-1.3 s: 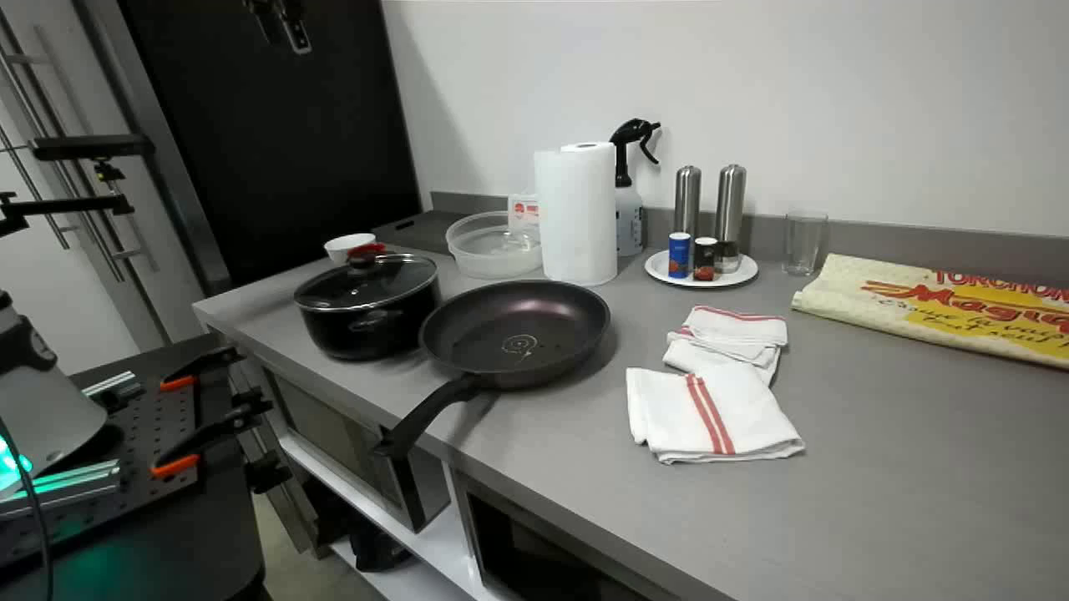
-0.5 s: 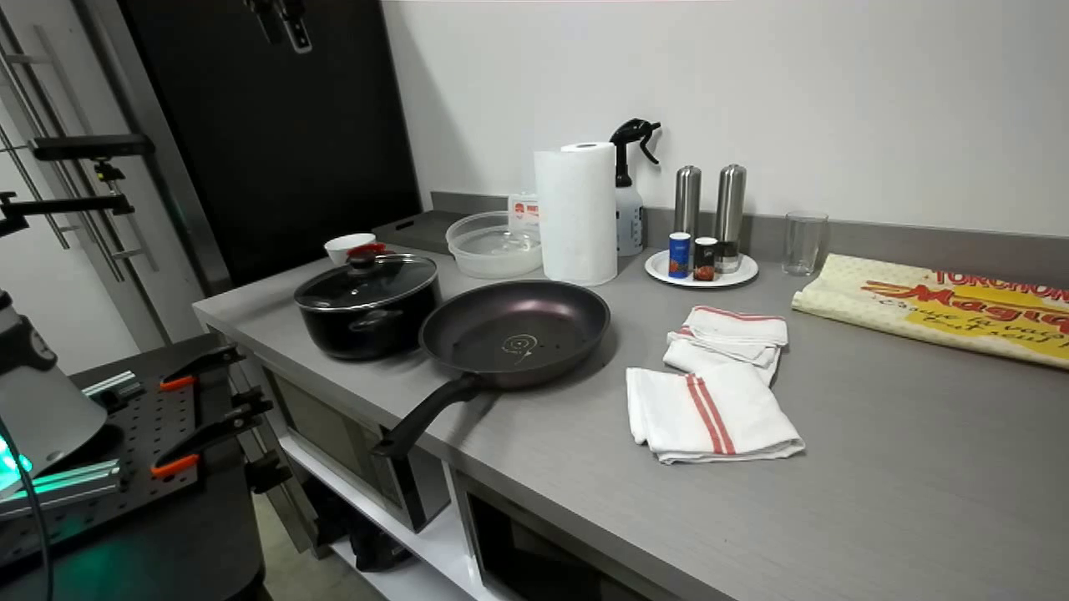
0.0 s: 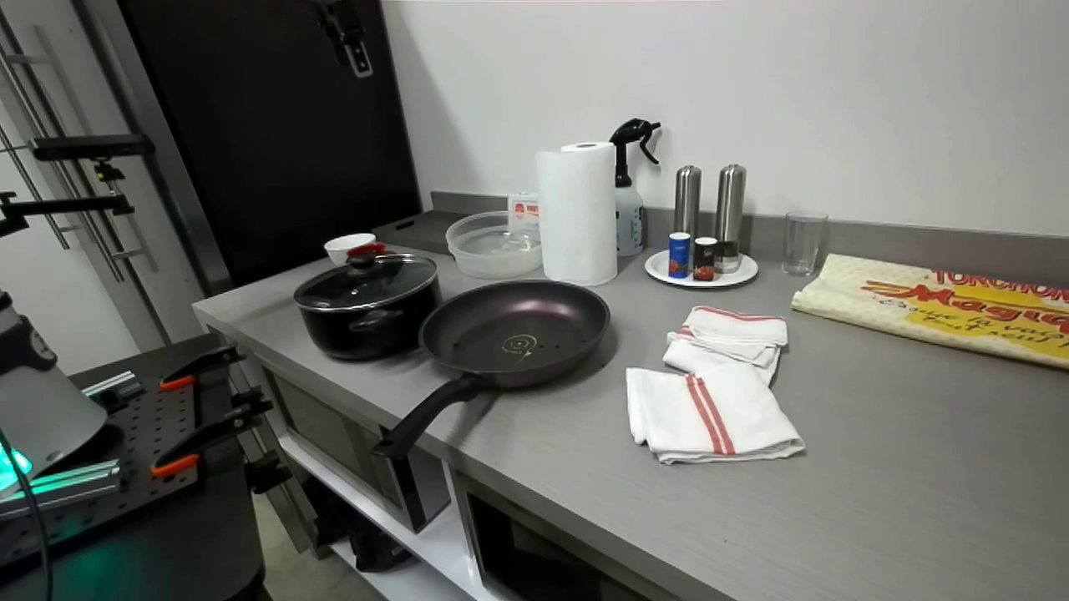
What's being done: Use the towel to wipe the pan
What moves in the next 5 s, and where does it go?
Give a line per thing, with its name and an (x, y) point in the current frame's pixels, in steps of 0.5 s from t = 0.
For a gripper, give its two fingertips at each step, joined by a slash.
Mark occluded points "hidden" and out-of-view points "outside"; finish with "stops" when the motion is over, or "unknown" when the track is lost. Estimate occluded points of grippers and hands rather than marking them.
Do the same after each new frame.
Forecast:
gripper: (369, 75)/(353, 67) (462, 72)/(460, 58) (541, 105)/(559, 83) (615, 205)/(651, 171) (648, 314)/(691, 281) (648, 391)/(696, 361) (670, 414)/(715, 382) (682, 426)/(725, 392) (681, 441)/(723, 407) (695, 437)/(724, 412) (713, 418)/(718, 414)

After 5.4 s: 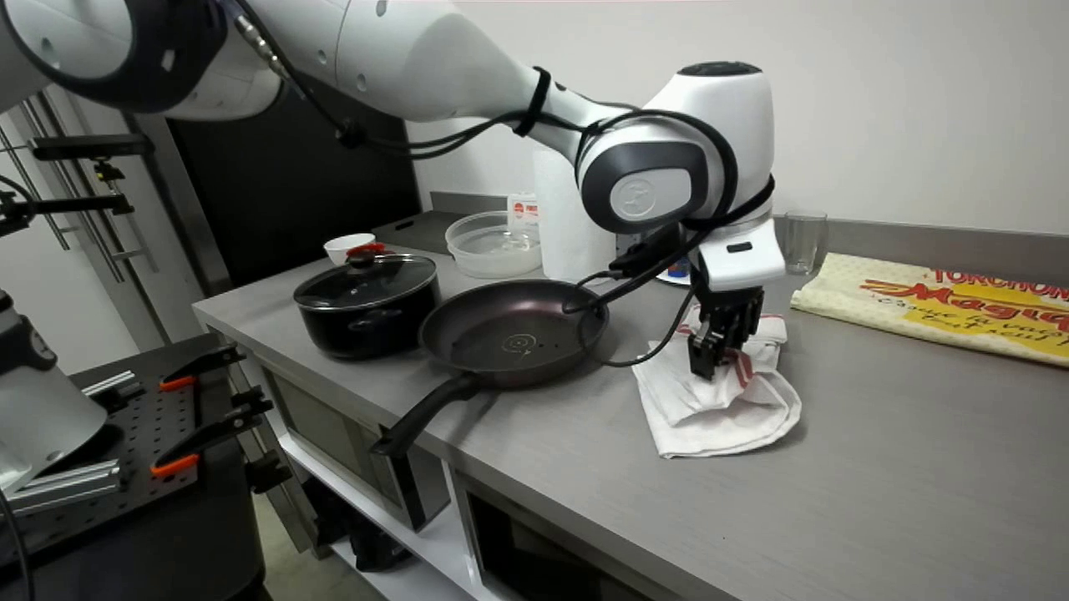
white towel with red stripes: (715, 397) (737, 338) (680, 311) (618, 286) (561, 272) (466, 283) (389, 256) (401, 246) (448, 283) (468, 308) (476, 323)
gripper: (728, 376)/(728, 376) (737, 271)/(737, 271) (664, 205)/(664, 205) (549, 192)/(549, 192) (423, 193)/(423, 193) (320, 171)/(320, 171) (292, 136)/(292, 136) (366, 122)/(366, 122) (446, 215)/(446, 215) (482, 283)/(482, 283) (473, 296)/(473, 296)

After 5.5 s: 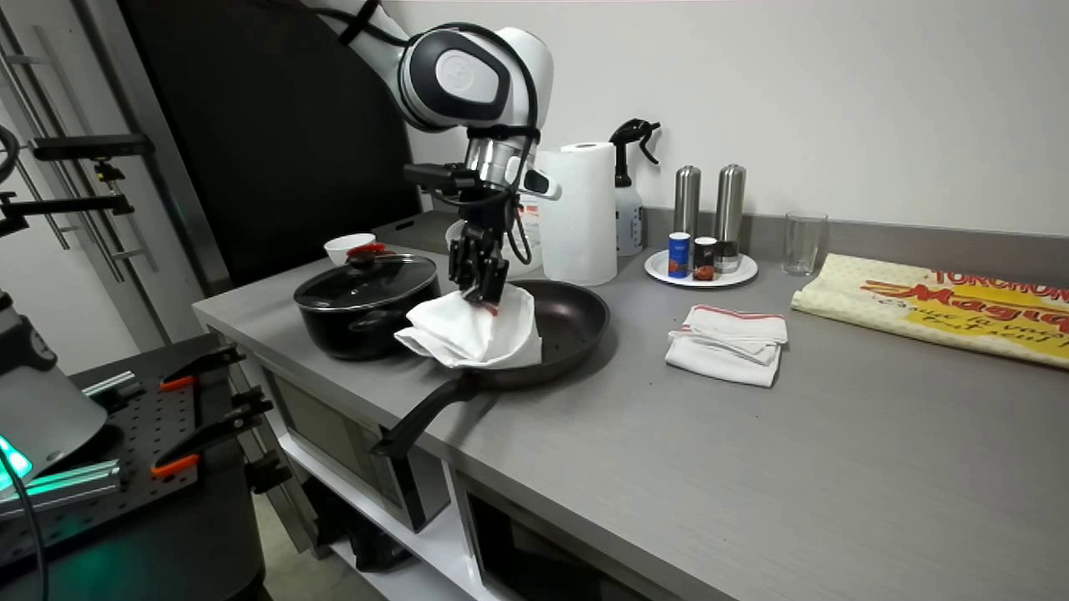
gripper: (466, 316)/(465, 316) (482, 325)/(464, 317) (541, 251)/(507, 248) (549, 232)/(519, 230) (548, 239)/(518, 237) (543, 293)/(509, 285) (532, 329)/(495, 318) (518, 348)/(491, 338) (501, 351)/(497, 350) (499, 359)/(496, 358) (514, 361)/(511, 361)

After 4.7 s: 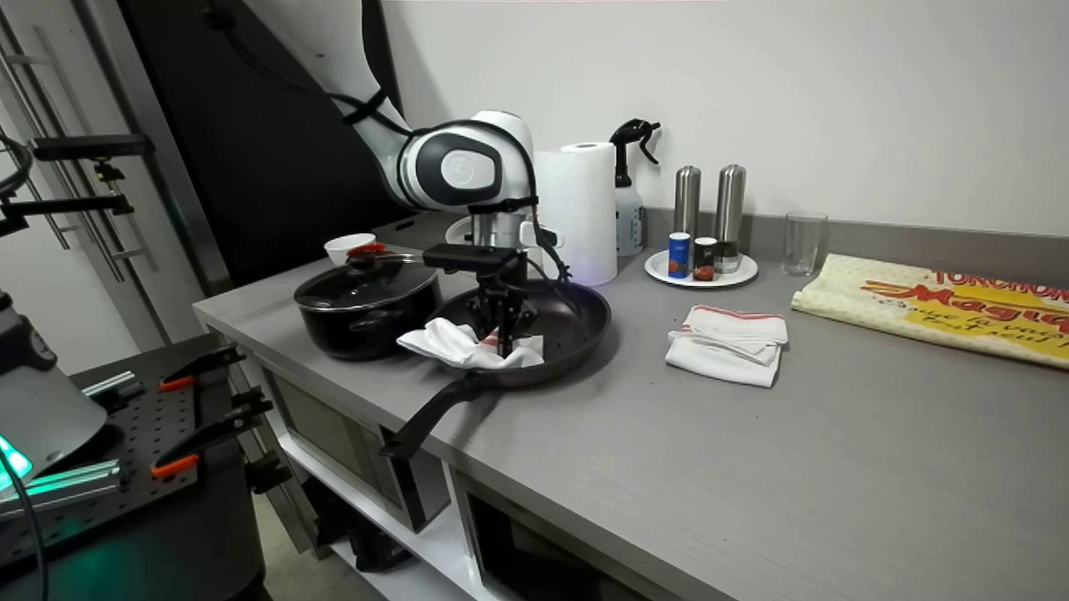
white towel with red stripes: (473, 346) (487, 342) (507, 333) (516, 329) (515, 325) (508, 319) (499, 316) (504, 316) (544, 320) (550, 316) (534, 308)
black frying pan: (509, 344) (518, 338) (526, 330) (528, 327) (528, 327) (528, 327) (528, 327) (528, 327) (528, 327) (528, 323) (527, 317)
gripper: (505, 365)/(502, 364) (519, 359)/(516, 359) (537, 345)/(533, 345) (543, 336)/(540, 336) (539, 330)/(535, 330) (528, 320)/(525, 320) (516, 311)/(513, 312) (523, 311)/(520, 311) (570, 319)/(567, 320) (579, 319)/(576, 319) (555, 302)/(552, 303)

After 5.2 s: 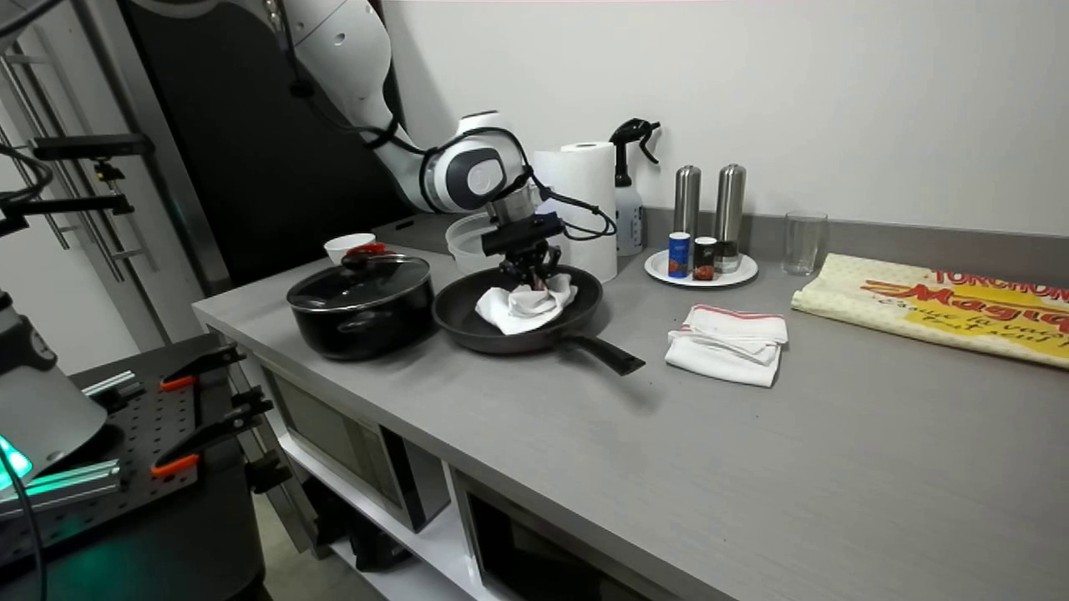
white towel with red stripes: (526, 304) (516, 301) (527, 308) (549, 322) (546, 321) (514, 315) (499, 321) (490, 330) (492, 338) (524, 339) (540, 338)
black frying pan: (526, 314) (527, 315) (529, 322) (533, 330) (531, 329) (520, 326) (526, 329) (535, 334) (544, 339) stops
gripper: (546, 297)/(543, 298) (532, 293)/(529, 294) (549, 300)/(546, 301) (578, 317)/(574, 318) (574, 316)/(571, 317) (535, 306)/(532, 307) (496, 309)/(493, 309) (486, 322)/(483, 322) (514, 332)/(511, 332) (546, 333)/(544, 333) (569, 336)/(566, 336)

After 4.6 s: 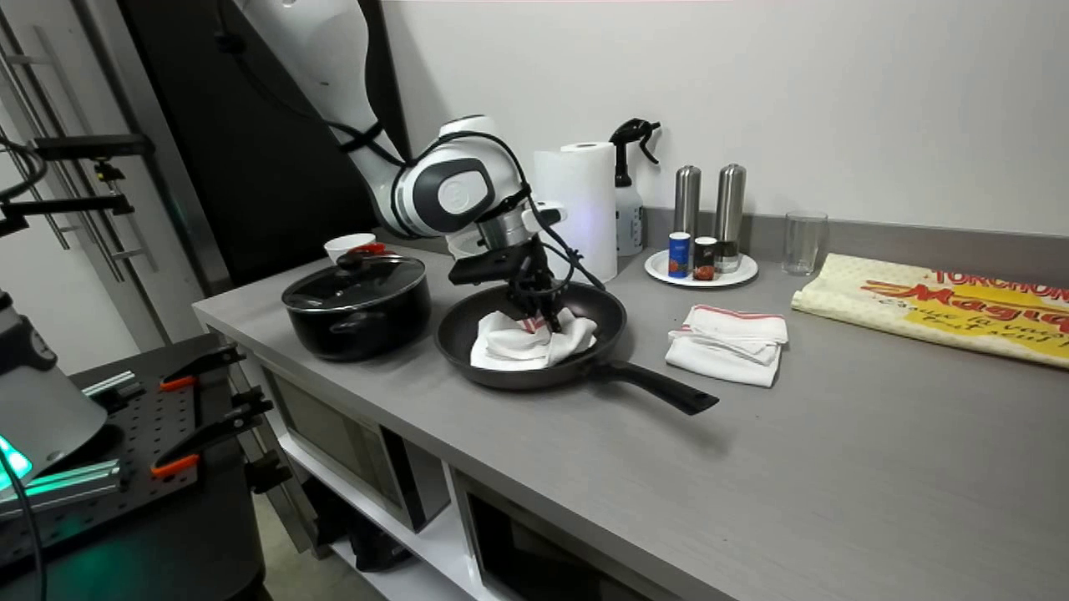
white towel with red stripes: (531, 339) (542, 338) (550, 324) (566, 299) (610, 279) (658, 269) (682, 305) (670, 350) (671, 355) stops
gripper: (555, 335)/(553, 335) (569, 335)/(566, 335) (574, 292)/(571, 292) (599, 242)/(596, 243) (629, 234)/(627, 235) (697, 212)/(695, 212) (729, 279)/(727, 278) (711, 350)/(702, 338) (702, 322)/(675, 302) (638, 305)/(604, 296) (598, 314)/(560, 310)

